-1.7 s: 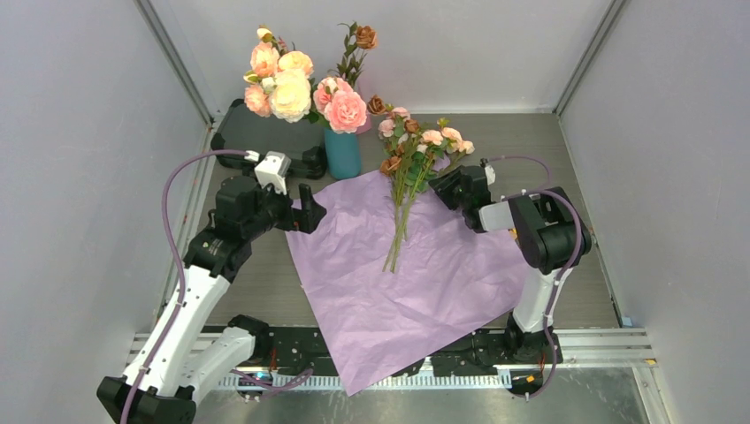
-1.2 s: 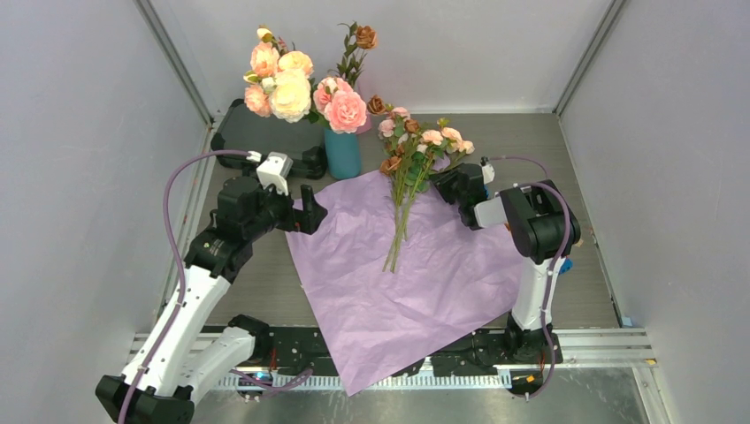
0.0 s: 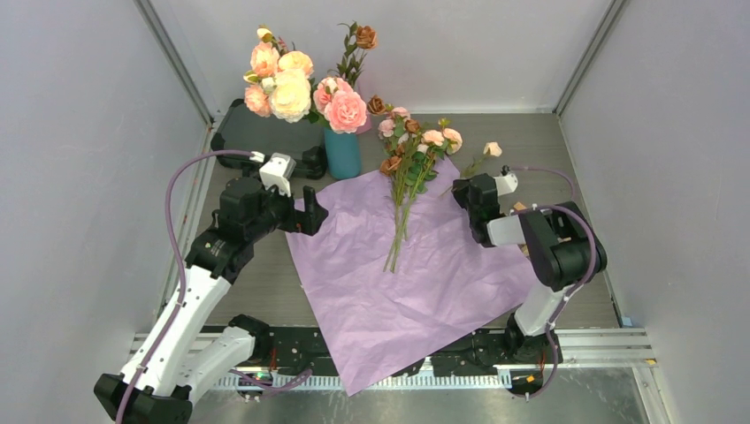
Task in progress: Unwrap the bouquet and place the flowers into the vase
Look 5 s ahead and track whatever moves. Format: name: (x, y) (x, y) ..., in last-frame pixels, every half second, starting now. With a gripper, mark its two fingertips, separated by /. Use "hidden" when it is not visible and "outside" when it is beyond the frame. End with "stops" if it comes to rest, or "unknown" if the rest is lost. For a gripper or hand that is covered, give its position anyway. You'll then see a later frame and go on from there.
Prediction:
single cream rose: (473, 166) (477, 153) (449, 155) (381, 180) (374, 182) (373, 183) (382, 160) (393, 137) (405, 91) (412, 48) (407, 41)
robot's left gripper: (295, 202)/(327, 211) (306, 207)/(335, 217) (368, 224)/(387, 236) (383, 209)/(394, 217) (385, 211)/(388, 213) (386, 212)/(386, 212) (378, 205)/(378, 206) (395, 160)/(396, 161) (415, 99)/(415, 100) (407, 63)/(407, 64) (399, 54)/(400, 55)
robot's right gripper: (456, 181)/(456, 181) (476, 167)/(477, 167) (443, 188)/(444, 188) (390, 221)/(390, 221) (386, 226)/(386, 226) (385, 227)/(385, 226) (386, 230)/(394, 218) (405, 211)/(428, 202) (433, 210)/(456, 210) (428, 214)/(449, 215) (427, 213)/(447, 215)

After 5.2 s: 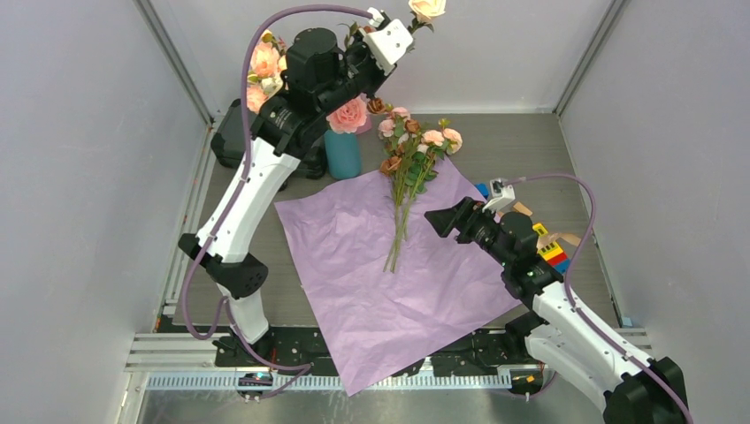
single cream rose: (404, 39) (403, 42) (402, 40) (399, 37) (397, 34) (396, 31) (396, 27) (387, 24) (371, 22) (360, 19) (358, 18)
robot's left gripper: (397, 54)/(398, 55) (392, 57)/(393, 58) (390, 55)/(391, 56) (386, 51)/(387, 52) (386, 47)/(386, 48) (386, 50)/(387, 51) (390, 54)/(390, 55) (386, 33)/(387, 34) (373, 23)/(374, 24) (367, 34)/(367, 35) (361, 37)/(362, 38)

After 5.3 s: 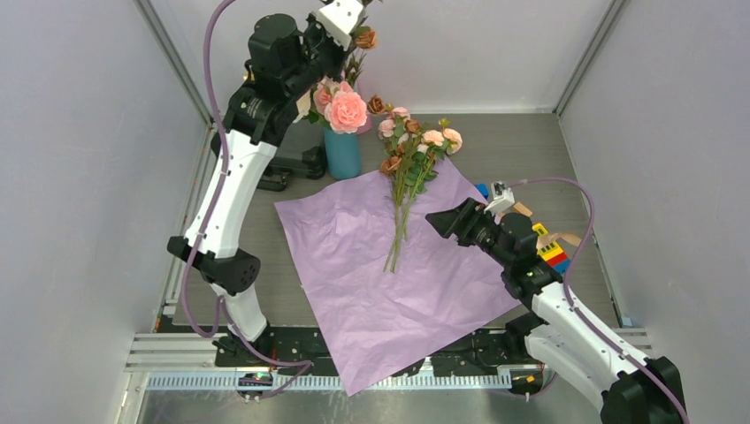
single cream rose: (356, 18) (350, 16) (343, 14) (307, 20) (266, 38) (224, 78) (182, 118) (260, 121) (264, 110) (268, 99) (268, 101)
robot's left gripper: (355, 37)/(356, 38) (346, 41)/(346, 41) (344, 29)/(345, 30) (319, 2)/(320, 3) (277, 53)/(278, 54) (249, 103)/(250, 104) (220, 123)/(221, 124) (279, 125)/(280, 125) (269, 113)/(270, 114) (281, 99)/(282, 99) (275, 104)/(276, 104)

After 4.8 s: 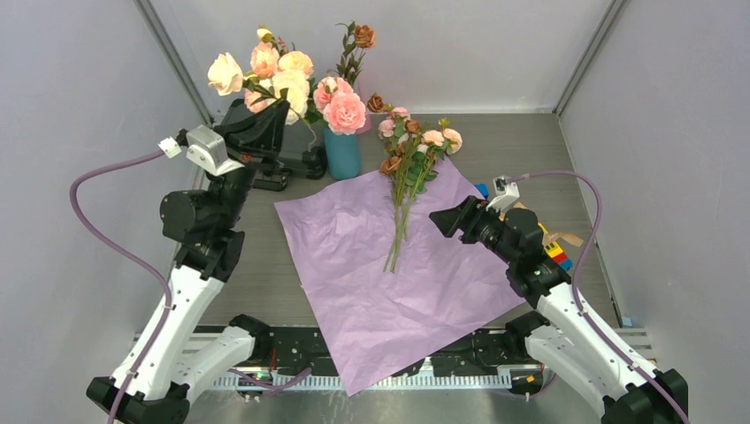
single cream rose: (268, 101) (267, 102) (276, 101) (279, 101) (287, 110) (304, 134) (316, 152) (311, 145) (306, 137) (288, 111) (289, 105)
robot's left gripper: (284, 99)/(285, 99) (273, 106)/(274, 107) (292, 102)/(293, 103) (296, 96)/(297, 96) (299, 118)/(300, 119) (327, 164)/(327, 165) (326, 171)/(337, 184) (253, 178)/(292, 181) (241, 186)/(282, 184) stops
robot's right gripper: (432, 214)/(450, 216) (432, 213)/(450, 215) (432, 213)/(450, 215) (431, 213)/(450, 215) (417, 184)/(436, 177) (332, 206)/(345, 188) (336, 206)/(337, 206) (354, 171)/(354, 170) (313, 150)/(314, 149) (302, 118)/(302, 117) (297, 114)/(298, 113)

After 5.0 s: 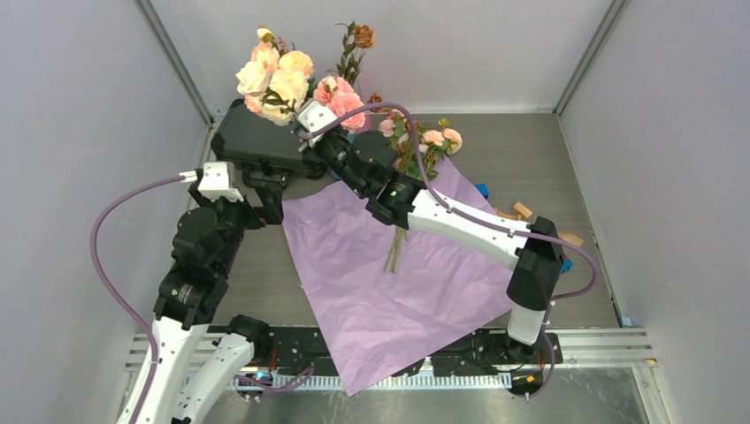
single cream rose: (288, 105) (300, 94) (313, 90) (316, 87) (315, 83) (314, 80) (312, 80) (309, 86) stops
pink rose cluster: (341, 114) (348, 107) (358, 107) (362, 104) stops
leafy rust-brown rose: (354, 68) (354, 68) (339, 65) stops
robot's left gripper: (239, 187)/(280, 186) (240, 187)/(281, 187) (241, 187)/(282, 187) (242, 188)/(283, 188) (244, 188)/(285, 188) (245, 188)/(285, 188) (245, 188)/(286, 188) (245, 188)/(286, 188) (248, 188)/(288, 189) (253, 189)/(292, 190) (260, 191)/(298, 193)
robot's right gripper: (297, 114)/(298, 113) (309, 105)/(310, 105) (317, 102)/(318, 101) (323, 101)/(323, 100) (328, 107)/(329, 107) (329, 109)/(330, 109) (328, 121)/(336, 117) (323, 148)/(339, 139) (330, 169)/(357, 150) (411, 177)/(443, 170) (433, 195)/(452, 202)

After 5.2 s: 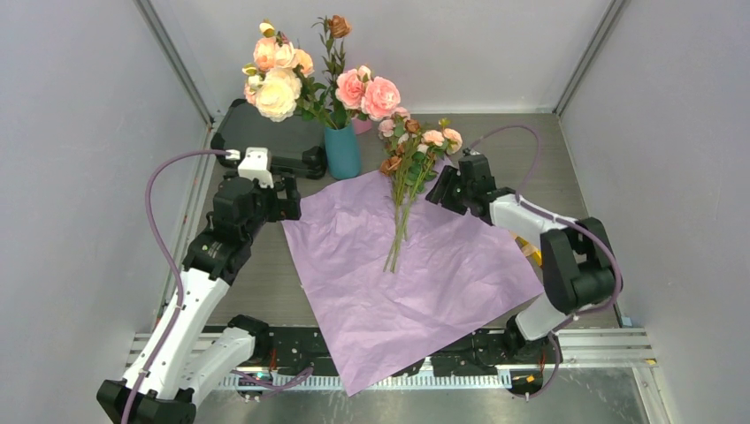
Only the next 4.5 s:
long stem with two peach blooms: (421, 185) (421, 185) (421, 185) (421, 184) (424, 181) (426, 177) (417, 183) (407, 190) (391, 201) (374, 212)
robot's left gripper: (260, 191)/(298, 193) (260, 191)/(298, 193) (260, 191)/(299, 193) (260, 191)/(299, 193) (260, 191)/(299, 193) (260, 191)/(298, 193) (277, 191)/(312, 198) (363, 224)/(383, 237) (368, 218)/(379, 232) (379, 221)/(388, 228)
robot's right gripper: (428, 197)/(443, 204) (415, 190)/(425, 195) (411, 182)/(419, 186) (412, 187)/(416, 189) (416, 184)/(418, 185) (422, 179)/(424, 180) (432, 183)/(434, 184) (408, 216)/(410, 214) (387, 238)/(388, 236) (381, 246)/(382, 244)

